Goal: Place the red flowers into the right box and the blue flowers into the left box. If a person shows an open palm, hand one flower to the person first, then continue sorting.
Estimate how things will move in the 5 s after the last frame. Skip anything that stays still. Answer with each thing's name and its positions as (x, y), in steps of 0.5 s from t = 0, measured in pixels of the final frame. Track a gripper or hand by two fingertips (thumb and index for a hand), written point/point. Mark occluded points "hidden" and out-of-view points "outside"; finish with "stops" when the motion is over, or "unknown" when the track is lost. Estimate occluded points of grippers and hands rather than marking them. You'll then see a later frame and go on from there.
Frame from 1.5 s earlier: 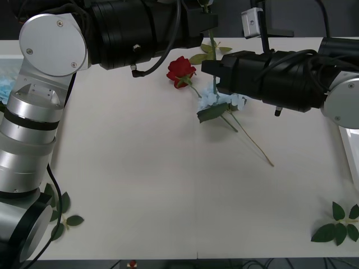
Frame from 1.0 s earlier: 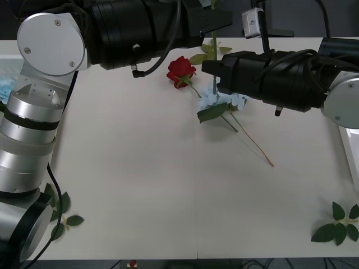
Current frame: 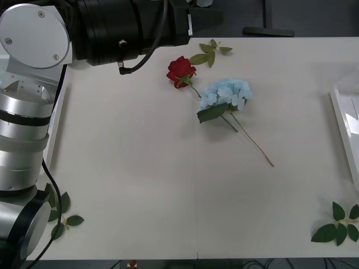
robot's left gripper: (219, 14)/(191, 20) (198, 34)/(170, 42) (189, 45)/(157, 64) (188, 52)/(158, 71) (188, 57)/(162, 77) (188, 72)/(163, 89) (200, 84)/(177, 101) (199, 82)/(176, 100) (196, 91)/(174, 108) (196, 86)/(176, 105) (196, 85)/(179, 102)
robot's right gripper: outside outside outside outside outside (304, 120)/(329, 116) (262, 128)/(284, 120) (244, 128)/(266, 120) (234, 139)/(257, 130) (234, 140)/(245, 135) (238, 137)/(238, 137)

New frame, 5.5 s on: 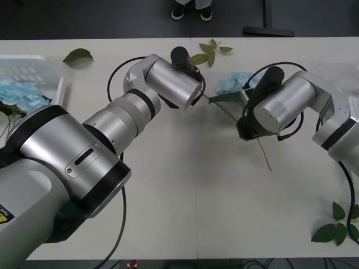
blue hydrangea: (241, 98) (271, 64) (292, 38) (306, 17) (307, 0) (260, 0) (230, 0) (213, 0) (196, 0) (192, 0) (192, 0)
robot's left gripper: (198, 81)/(178, 100) (197, 85)/(177, 103) (195, 87)/(178, 103) (184, 84)/(156, 91) (129, 59)/(107, 55) (112, 52)/(101, 35) (110, 70)/(108, 56) (104, 77)/(113, 64) (135, 81)/(139, 69) (162, 82)/(165, 71) (170, 81)/(171, 74)
robot's right gripper: (251, 131)/(251, 131) (288, 108)/(288, 108) (310, 71)/(311, 71) (331, 11)/(331, 11) outside (239, 13)/(239, 12) (188, 21)/(188, 21) (165, 26)/(165, 26) stops

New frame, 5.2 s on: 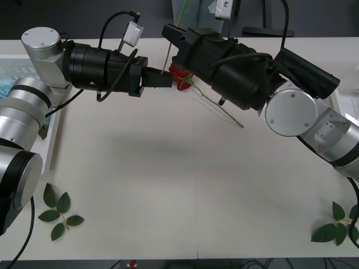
blue hydrangea: (192, 0) (192, 0) (191, 0) (143, 4) (95, 8) (32, 20) (10, 65) (0, 83) (2, 84) (9, 81) (12, 80)
robot's left gripper: (172, 81)/(172, 78) (173, 78)/(173, 78) (171, 75)/(171, 75) (155, 77)/(155, 77) (73, 80)/(73, 80) outside outside outside outside (3, 156)/outside outside
robot's right gripper: (165, 26)/(165, 26) (161, 26)/(169, 26) (151, 26)/(177, 26) (156, 28)/(182, 30) (202, 34)/(222, 38) (244, 75)/(268, 65) (228, 84)/(255, 68) (203, 92)/(229, 78) (198, 101)/(221, 87) (188, 112)/(209, 96) (189, 112)/(208, 97)

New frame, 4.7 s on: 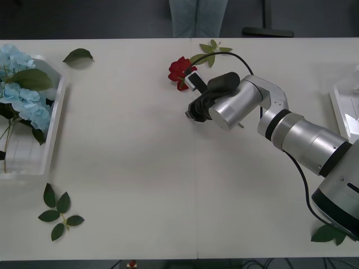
red rose: (193, 83) (192, 85) (194, 83) (204, 67) (252, 48) hidden hidden hidden hidden hidden hidden
human hand: outside outside outside outside outside outside outside outside (182, 3)/(176, 2) (183, 12)/(179, 14) outside
robot's left gripper: (3, 156)/outside outside outside (25, 103)/(23, 82) (72, 112)/(77, 79) (96, 114)/(102, 79) (97, 113)/(102, 77) (98, 113)/(103, 83) (104, 108)/(107, 78) (101, 101)/(103, 62) (101, 101)/(103, 62)
robot's right gripper: (188, 113)/(209, 97) (194, 109)/(206, 100) (201, 105)/(202, 104) (207, 89)/(207, 89) (254, 61)/(254, 61) outside outside outside outside outside outside

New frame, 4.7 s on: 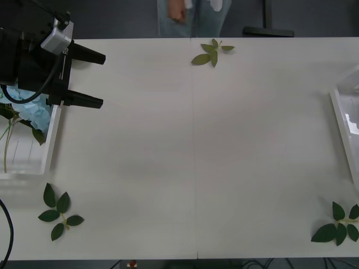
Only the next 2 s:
robot's right gripper: outside outside (357, 103)/outside (291, 124)/(291, 97) (283, 130)/(282, 103)

